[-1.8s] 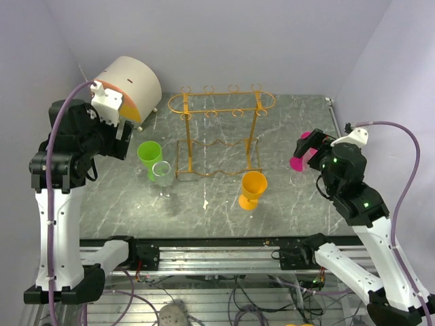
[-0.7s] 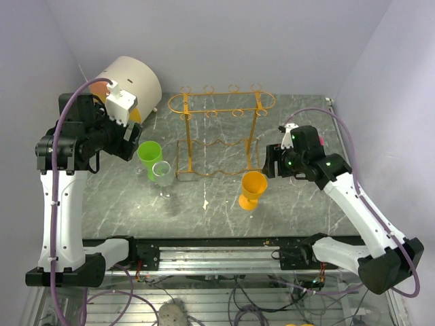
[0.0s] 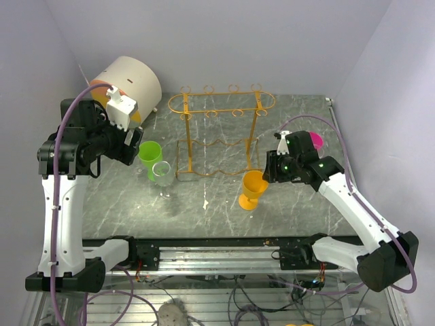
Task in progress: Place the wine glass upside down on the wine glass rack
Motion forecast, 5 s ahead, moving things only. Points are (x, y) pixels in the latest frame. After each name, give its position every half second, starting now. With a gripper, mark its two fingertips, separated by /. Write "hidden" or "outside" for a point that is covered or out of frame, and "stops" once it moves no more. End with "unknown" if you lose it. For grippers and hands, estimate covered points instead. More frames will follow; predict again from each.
orange wine glass: (253, 189) (250, 176) (248, 162) (245, 149) (231, 109) (197, 93) (172, 88) (159, 85) (158, 86) (161, 88) (154, 93)
robot's left gripper: (115, 137)/(138, 150) (115, 138)/(138, 150) (119, 133)/(142, 146) (137, 122)/(154, 124) (150, 97)/(154, 97) (149, 84)/(151, 80) (147, 80)/(149, 74) (148, 77)/(148, 76) (145, 79)/(147, 73) (145, 81)/(147, 77) (145, 80)/(146, 77)
robot's right gripper: (264, 177)/(272, 176) (263, 177)/(266, 177) (266, 173)/(266, 173) (269, 139)/(270, 138) (262, 102)/(263, 102) (210, 93)/(212, 93) (199, 93)/(200, 92) (185, 92)/(186, 91) (184, 98)/(185, 98) (186, 101)/(188, 100) (174, 106)/(175, 106)

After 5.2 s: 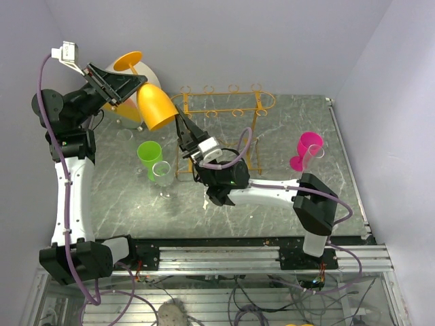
orange wine glass: (150, 96) (147, 95) (146, 94) (142, 86) (128, 77) (151, 79) (161, 82) (170, 87) (177, 93) (180, 97) (180, 101)
robot's left gripper: (146, 79)/(146, 78) (144, 79)/(145, 76) (141, 73)/(141, 73) (138, 62)/(138, 62) (123, 55)/(123, 55) (157, 64)/(157, 64) (175, 76)/(175, 76) (179, 78)/(179, 78) (184, 83)/(184, 83) (187, 88)/(187, 88) (187, 93)/(187, 93)
robot's right gripper: (173, 106)/(175, 105) (170, 107)/(172, 107) (166, 110)/(168, 109) (158, 117)/(183, 105) (212, 120)/(242, 108) (228, 126)/(256, 113) (237, 131)/(266, 121) (241, 129)/(271, 121) (246, 128)/(276, 121) stops

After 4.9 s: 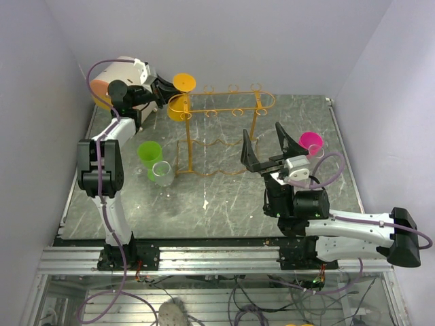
orange wine glass: (180, 100) (180, 103) (180, 106) (179, 108) (185, 107) stops
robot's left gripper: (187, 92)/(187, 92) (187, 95)/(187, 95) (187, 98)/(187, 98) (184, 101)/(184, 101) (182, 99)/(185, 111) (167, 93)/(171, 105) (145, 84)/(150, 95) (109, 56)/(123, 63) (91, 108)/(112, 112) (93, 123)/(114, 123) (106, 118)/(125, 119)
robot's right gripper: (246, 128)/(276, 121) (233, 122)/(263, 115) (214, 115)/(240, 104) (218, 111)/(243, 102) (218, 111)/(244, 102) (219, 111)/(245, 103) (228, 110)/(257, 100) (247, 107)/(277, 99) (301, 123)/(331, 131) (317, 135)/(341, 145) (319, 152)/(333, 158)

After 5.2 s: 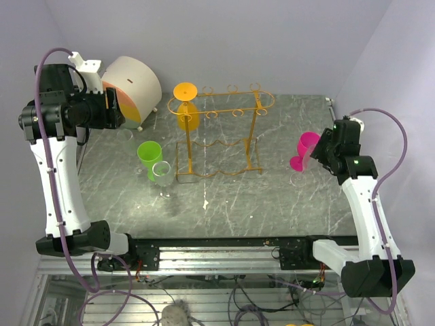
clear champagne flute: (308, 164) (308, 164) (307, 163) (305, 159) (303, 152) (316, 121) (316, 84) (284, 62) (238, 61) (214, 70) (198, 78)
robot's left gripper: (108, 117)/(126, 119) (108, 117)/(126, 119) (109, 120)/(127, 121) (109, 120)/(127, 122) (107, 120)/(125, 122) (89, 108)/(112, 105) (145, 90)/(152, 78) (199, 71)/(197, 52) (208, 69)/(207, 47) (207, 66)/(205, 48) (202, 63)/(200, 48)
robot's right gripper: (317, 152)/(329, 158) (319, 152)/(328, 156) (319, 152)/(323, 154) (320, 153)/(321, 153) (319, 148)/(320, 149) (343, 122)/(344, 123) (348, 80)/(349, 80) (301, 64)/(302, 64) (263, 65)/(264, 65) (241, 73)/(242, 73) (217, 89)/(218, 88)

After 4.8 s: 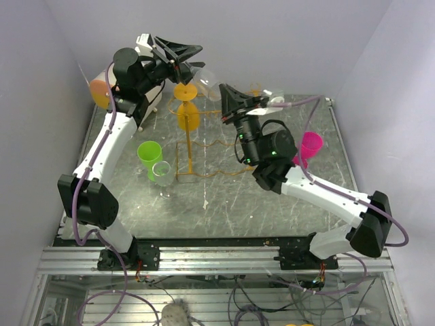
clear champagne flute: (200, 76) (195, 80) (196, 79) (195, 77) (194, 74) (184, 65) (166, 77) (160, 115) (171, 141) (183, 143) (186, 143)
robot's left gripper: (203, 63)/(201, 47) (201, 64)/(199, 48) (195, 62)/(194, 51) (195, 63)/(193, 54) (193, 58)/(193, 58) (180, 47)/(180, 47) (166, 51)/(166, 51) (167, 104)/(167, 104) (178, 132)/(178, 132) (186, 128)/(186, 128) (191, 128)/(191, 128)
robot's right gripper: (222, 84)/(224, 84) (214, 92)/(216, 92) (214, 92)/(215, 92) (214, 92)/(215, 92) (213, 91)/(215, 91) (194, 97)/(222, 91) (222, 103)/(256, 90) (233, 109)/(266, 98) (238, 118)/(269, 110) (253, 120)/(284, 114) (266, 123)/(298, 118)

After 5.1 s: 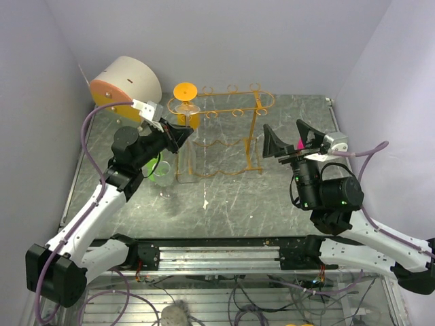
robot's left gripper: (191, 128)/(191, 128) (191, 131)/(191, 131) (189, 130)/(189, 130) (188, 129)/(188, 129) (188, 129)/(188, 129) (183, 126)/(190, 129) (179, 124)/(193, 130) (169, 126)/(190, 134) (151, 141)/(172, 156) (140, 165)/(152, 174) (152, 158)/(159, 163)
robot's right gripper: (267, 123)/(298, 118) (266, 124)/(298, 119) (265, 125)/(296, 120) (264, 125)/(296, 120) (264, 126)/(296, 120) (264, 126)/(295, 120) (262, 126)/(293, 121) (260, 125)/(292, 118) (239, 134)/(268, 120) (245, 151)/(271, 135) (244, 149)/(271, 134)

